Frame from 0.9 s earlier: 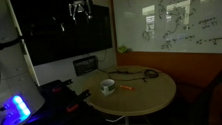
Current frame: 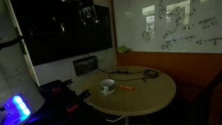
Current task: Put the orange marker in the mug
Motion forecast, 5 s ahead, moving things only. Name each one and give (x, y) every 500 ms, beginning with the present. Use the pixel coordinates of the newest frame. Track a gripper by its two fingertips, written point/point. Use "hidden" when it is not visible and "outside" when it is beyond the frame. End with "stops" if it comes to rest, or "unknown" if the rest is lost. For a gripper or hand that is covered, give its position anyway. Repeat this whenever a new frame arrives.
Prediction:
orange marker: (128, 88) (128, 88) (128, 88) (128, 88) (128, 88) (128, 88) (128, 88) (128, 88) (128, 85) (128, 80) (120, 77)
gripper: (99, 27)/(90, 29) (117, 45)/(111, 44) (124, 52)/(120, 51) (124, 54)/(121, 53) (124, 70)/(126, 67) (128, 80)/(132, 76) (130, 87)/(134, 84) (129, 88)/(131, 86) (130, 87)/(131, 87) (130, 81)/(131, 80) (123, 75)/(124, 75)

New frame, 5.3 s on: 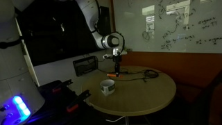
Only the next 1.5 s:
orange marker: (115, 76) (114, 76) (112, 80) (111, 84)
gripper: (118, 76)/(118, 75) (117, 76)/(117, 75) (113, 77)/(113, 76) (112, 77)/(111, 75)

